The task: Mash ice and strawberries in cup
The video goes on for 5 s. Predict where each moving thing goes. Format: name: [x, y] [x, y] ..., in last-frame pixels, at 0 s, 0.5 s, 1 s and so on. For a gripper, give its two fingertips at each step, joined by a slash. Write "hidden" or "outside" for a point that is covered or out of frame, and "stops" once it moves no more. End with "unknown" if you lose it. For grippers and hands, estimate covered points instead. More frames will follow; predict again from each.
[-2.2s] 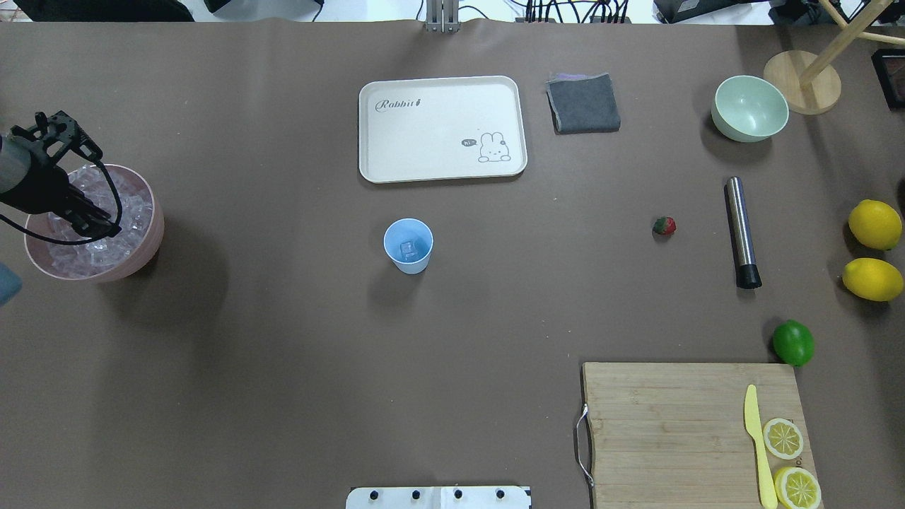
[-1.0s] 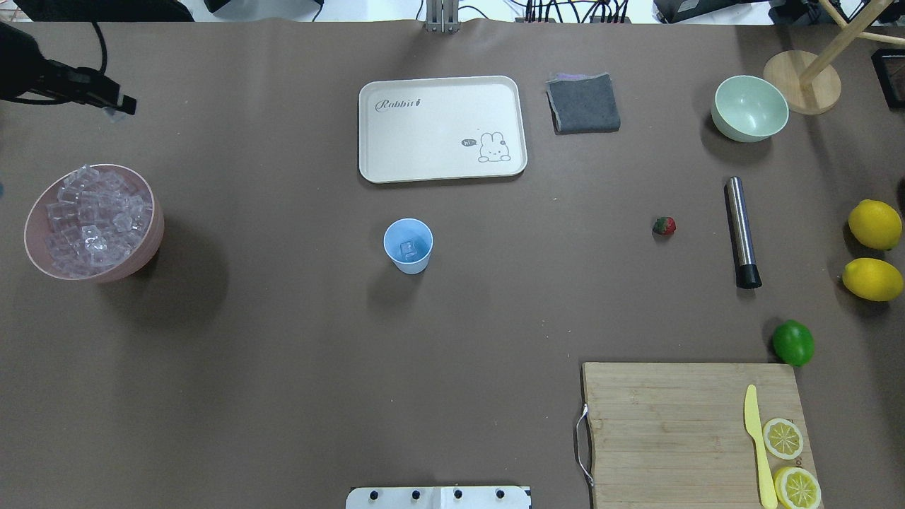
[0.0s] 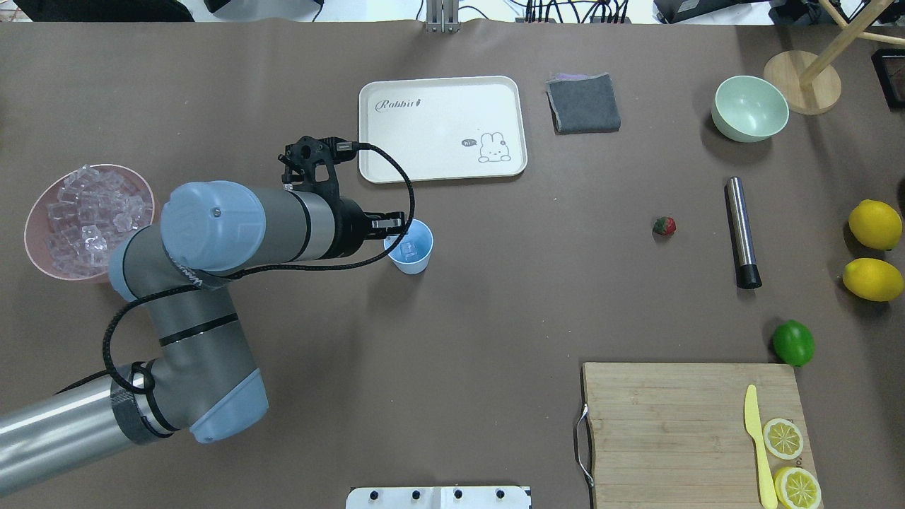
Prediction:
clear ice cube: [396, 236] [404, 240] [412, 243] stops
robot's left gripper: [387, 226]/[405, 225] [400, 229]/[417, 227] [401, 229]/[418, 228] [393, 224]/[426, 222] [384, 207]/[425, 203] [318, 148]/[374, 146] [186, 107]/[244, 108] [101, 98]/[160, 101] stops
robot's right gripper: outside outside outside outside outside outside [880, 152]/outside [738, 187]/[786, 173] [675, 219]/[721, 204] [652, 229]/[696, 214] [650, 234]/[692, 220]

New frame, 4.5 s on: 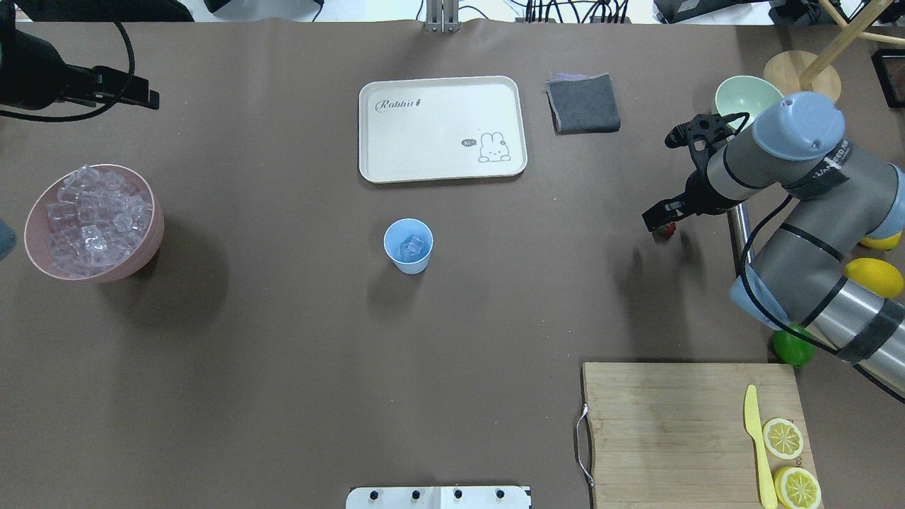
red strawberry: [665, 226] [665, 226] hidden hidden hidden hidden hidden hidden hidden [414, 255] [414, 255]
robot's right gripper: [651, 229]/[695, 214] [650, 234]/[691, 220] [656, 225]/[672, 219] [623, 162]/[639, 157] [493, 152]/[512, 150] [427, 208]/[445, 204] [406, 236]/[425, 231] [395, 238]/[413, 232] [383, 239]/[425, 228] [472, 193]/[526, 184] [674, 145]/[731, 138]

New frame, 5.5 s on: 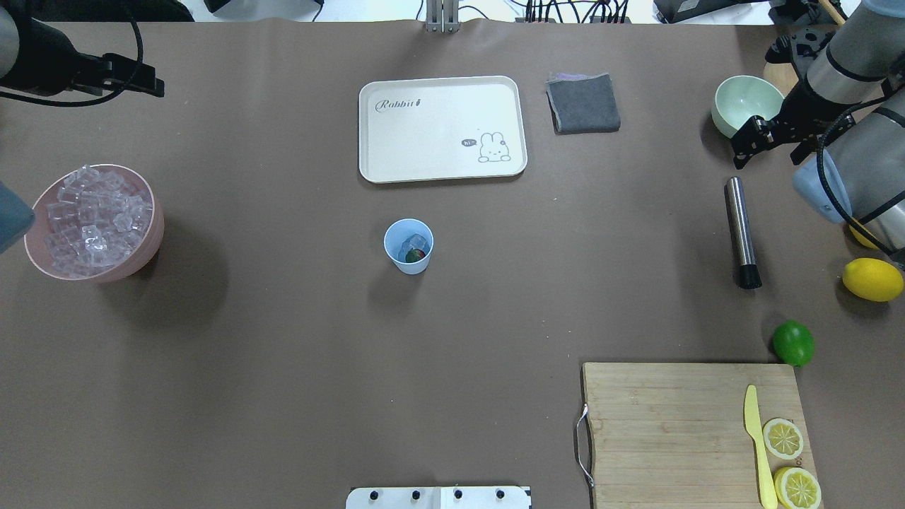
steel muddler with black tip: [741, 233] [741, 233] [741, 233] [741, 233] [743, 233] [740, 209] [719, 147] [685, 83] [635, 66] [546, 100] [469, 133]
robot's left gripper: [103, 87]/[161, 89] [106, 85]/[164, 87] [109, 81]/[167, 87] [110, 80]/[168, 87] [110, 79]/[168, 87] [109, 78]/[167, 86] [101, 74]/[160, 81] [94, 80]/[152, 85] [28, 117]/[88, 117] outside outside
robot's right gripper: [740, 169]/[793, 165] [728, 191]/[777, 190] [723, 201]/[771, 201] [717, 208]/[765, 207] [721, 214]/[757, 212] [723, 200]/[737, 200] [704, 120]/[719, 120] [671, 47]/[687, 45] [616, 30]/[632, 26] [517, 78]/[531, 70] [443, 104]/[459, 96]

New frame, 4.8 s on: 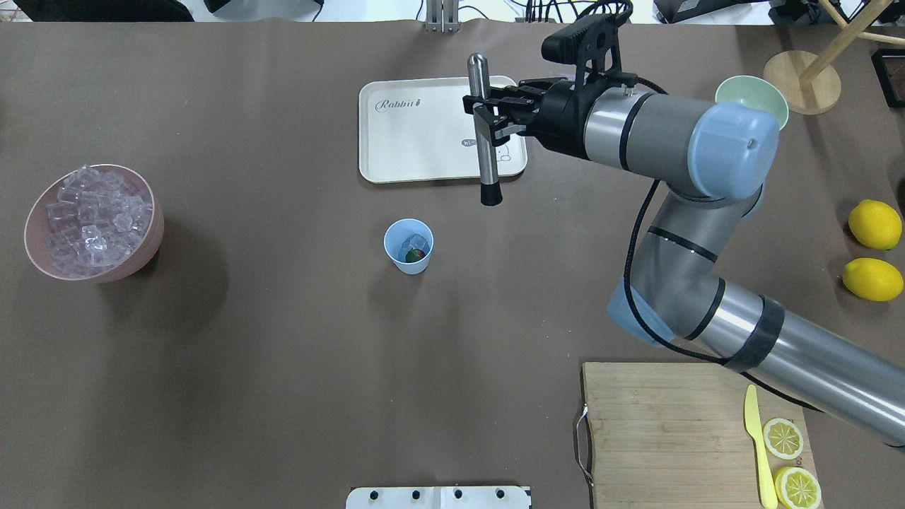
steel muddler with black tip: [485, 130] [440, 138] [398, 147] [397, 159] [395, 173] [396, 187] [405, 198] [411, 209] [408, 208] [402, 184] [404, 188]
robot's right gripper: [464, 100]/[478, 92] [417, 102]/[433, 94] [379, 118]/[395, 111] [376, 133]/[393, 125] [377, 141]/[393, 132] [374, 164]/[390, 154] [386, 174]/[402, 164] [391, 190]/[406, 180] [384, 187]/[400, 178] [381, 152]/[397, 143] [383, 141]/[400, 132]

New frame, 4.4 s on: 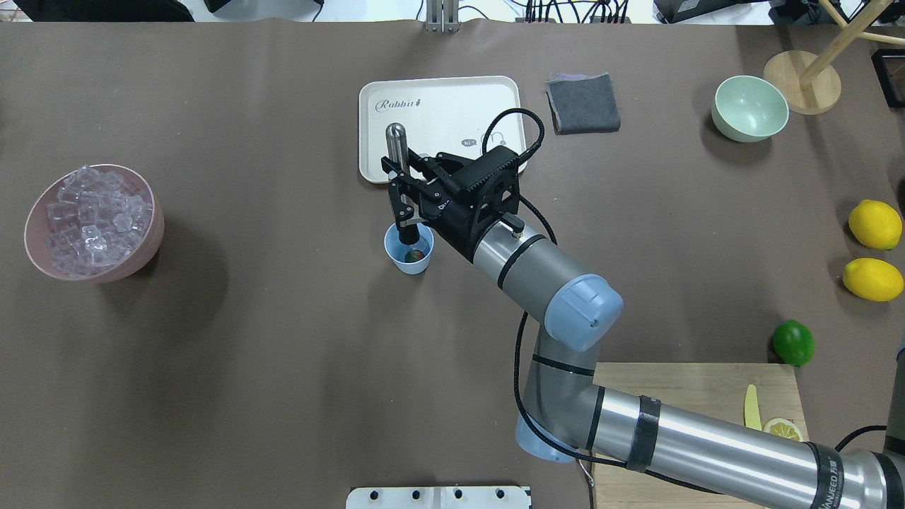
steel muddler with black tip: [402, 184] [404, 187] [406, 190] [409, 194] [408, 168] [406, 142] [448, 104] [539, 64] [658, 107] [749, 156] [733, 209]
robot's left gripper: outside outside outside outside outside outside outside outside outside outside outside/[9, 128]
robot's right gripper: [381, 158]/[397, 149] [382, 140]/[399, 131] [387, 151]/[404, 142] [387, 169]/[403, 161] [389, 177]/[405, 168] [384, 138]/[401, 130] [403, 63]/[421, 57] [549, 26]/[565, 24] [713, 78]/[728, 79] [733, 140]/[749, 143] [713, 190]/[727, 189]

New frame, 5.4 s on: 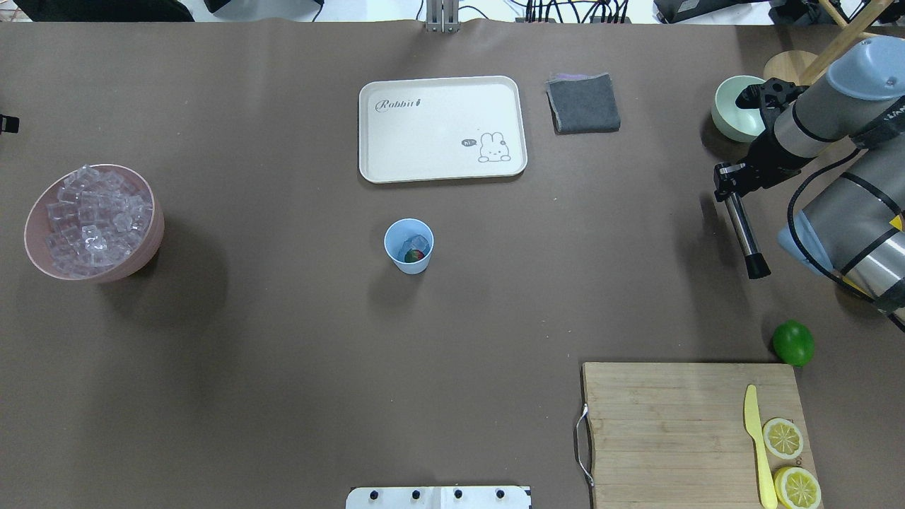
robot's left gripper: outside/[14, 124] outside/[20, 120] outside/[21, 120] outside/[19, 133] outside/[14, 136] outside outside outside outside stops
robot's right gripper: [720, 202]/[734, 200] [721, 211]/[735, 210] [716, 211]/[748, 208] [763, 190]/[811, 188] outside outside outside outside outside outside outside

